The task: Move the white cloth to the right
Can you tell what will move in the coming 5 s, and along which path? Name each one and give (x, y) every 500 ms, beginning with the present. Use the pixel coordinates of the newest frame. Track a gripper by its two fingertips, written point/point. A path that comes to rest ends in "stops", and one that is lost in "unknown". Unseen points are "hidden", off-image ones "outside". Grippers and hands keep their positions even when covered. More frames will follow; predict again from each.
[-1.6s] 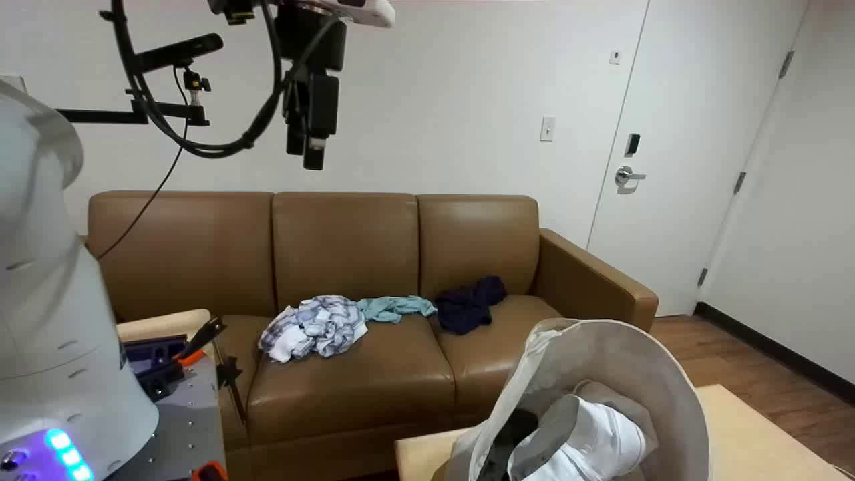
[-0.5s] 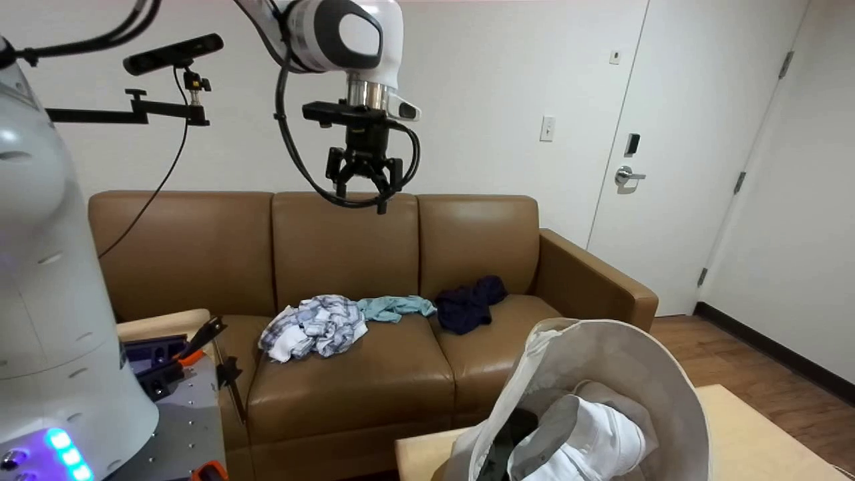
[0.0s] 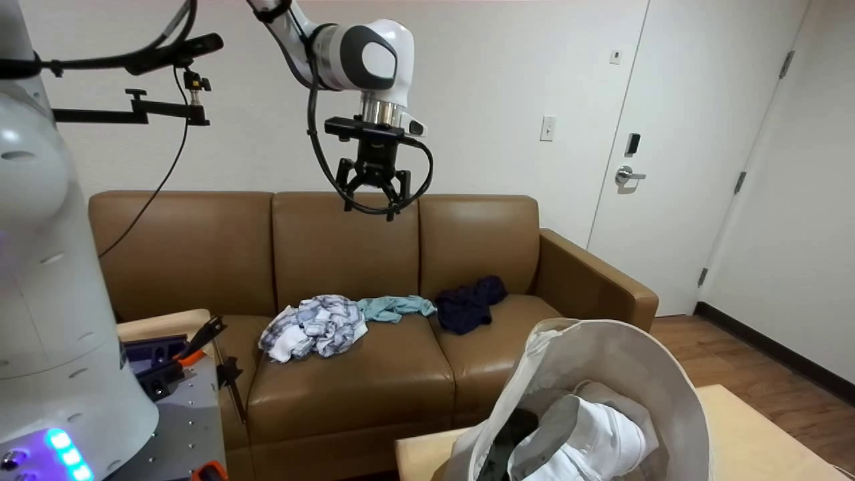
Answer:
gripper: (388, 221)/(350, 213) (396, 259)/(361, 255) (378, 277)/(348, 276) (378, 279)/(349, 278) (371, 279)/(347, 276) (350, 284)/(332, 283) (349, 286)/(331, 286) (328, 305)/(308, 309) (312, 321)/(293, 326) (312, 320)/(292, 326) (312, 328)/(287, 339)

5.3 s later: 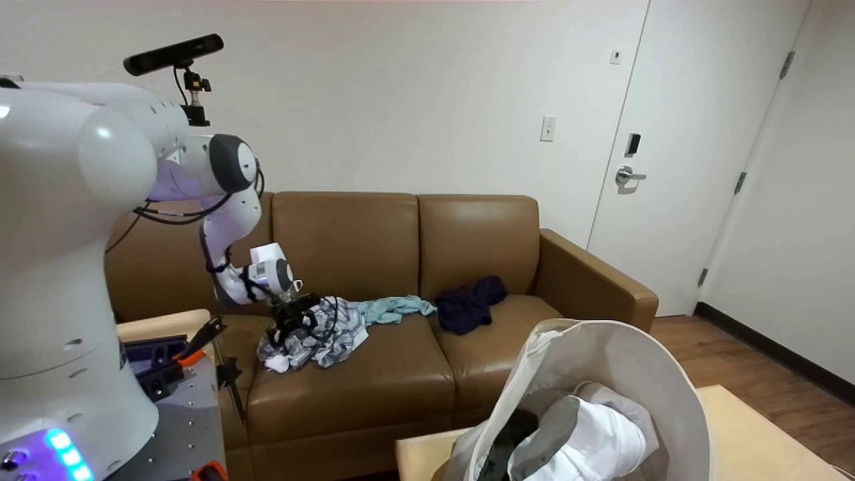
white plaid cloth: (314, 334) (316, 337) (331, 337) (364, 324) (392, 307) (396, 307) (405, 323) (412, 314) (421, 305) (429, 304) (432, 314)
light teal cloth: (391, 309) (391, 310) (393, 311) (403, 310) hidden hidden (393, 326) (396, 322) (401, 318) stops
gripper: (311, 341)/(289, 354) (303, 351)/(292, 357) (320, 344)/(315, 347) (359, 307)/(355, 311) (391, 281)/(389, 286) (391, 283)/(388, 288) (406, 309)/(402, 312) (421, 291)/(417, 294) (422, 288)/(417, 291) (438, 278)/(433, 280) (438, 280)/(432, 283)

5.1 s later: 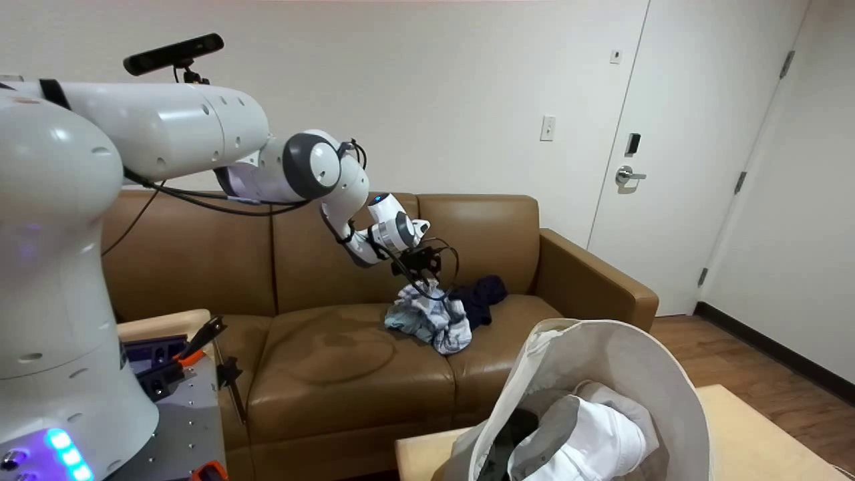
gripper: (438, 281)/(429, 285) (440, 280)/(419, 288) (469, 234)/(447, 246) (468, 227)/(444, 240) (488, 217)/(467, 236) (477, 230)/(455, 243) (465, 234)/(440, 238) (423, 201)/(398, 196) (401, 172)/(378, 162) (379, 190)/(360, 176) (354, 178)/(344, 157)

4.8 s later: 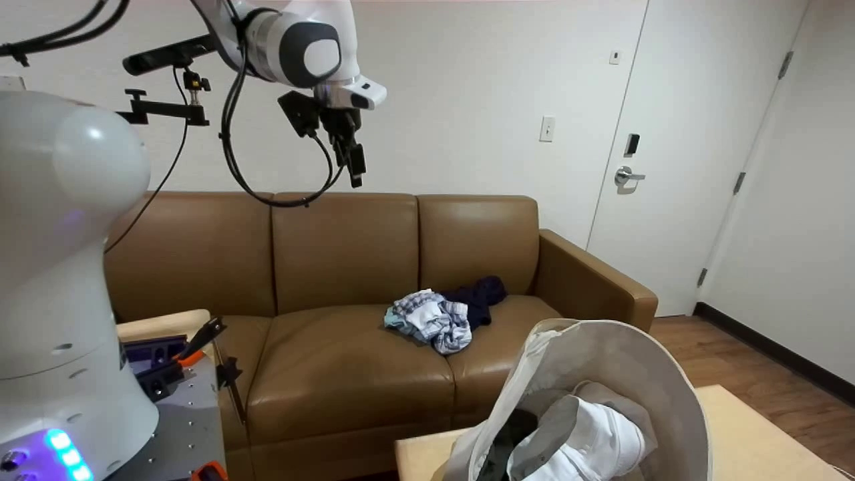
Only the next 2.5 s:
gripper: (357, 186)/(343, 167) (340, 169)/(334, 149) (348, 168)/(343, 152) (398, 161)/(391, 159) (405, 161)/(395, 160) (393, 168)/(373, 158)

